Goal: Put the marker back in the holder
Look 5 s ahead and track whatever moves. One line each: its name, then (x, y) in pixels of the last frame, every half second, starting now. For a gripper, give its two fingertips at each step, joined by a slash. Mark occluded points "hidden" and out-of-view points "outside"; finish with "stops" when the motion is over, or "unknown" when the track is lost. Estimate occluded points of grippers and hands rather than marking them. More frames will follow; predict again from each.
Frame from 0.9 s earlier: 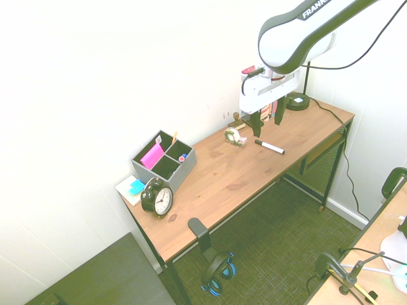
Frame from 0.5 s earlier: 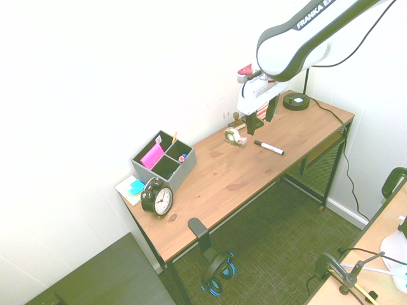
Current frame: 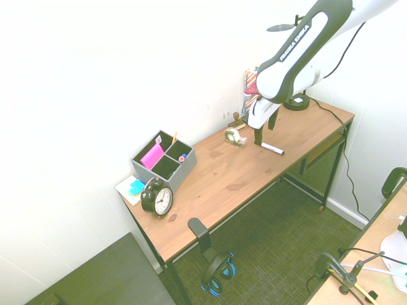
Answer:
white marker with black cap: (270, 147) (270, 147) (269, 147) (269, 147) (267, 139) (266, 131) (257, 130) (217, 144) (177, 154) (171, 158) (165, 162)
robot gripper: (258, 144)/(271, 130) (258, 147)/(270, 134) (260, 149)/(271, 138) (263, 149)/(272, 141) (263, 141)/(270, 134) (262, 133)/(269, 128) (254, 132)/(260, 129) (214, 146)/(221, 144) (173, 156)/(180, 154) (167, 160)/(174, 159) (162, 164)/(169, 164)

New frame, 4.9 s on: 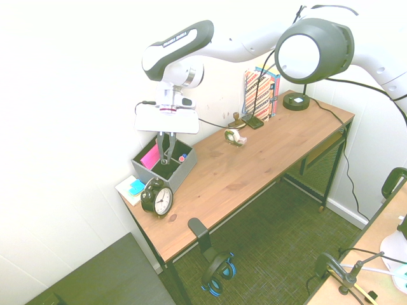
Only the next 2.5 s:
white marker with black cap: (165, 161) (165, 165) (166, 168) (163, 168) (169, 177) (169, 177)
robot gripper: (162, 163)/(169, 163) (162, 167)/(169, 167) (162, 170)/(169, 170) (158, 168)/(172, 169) (158, 162)/(182, 163) (167, 147)/(194, 146)

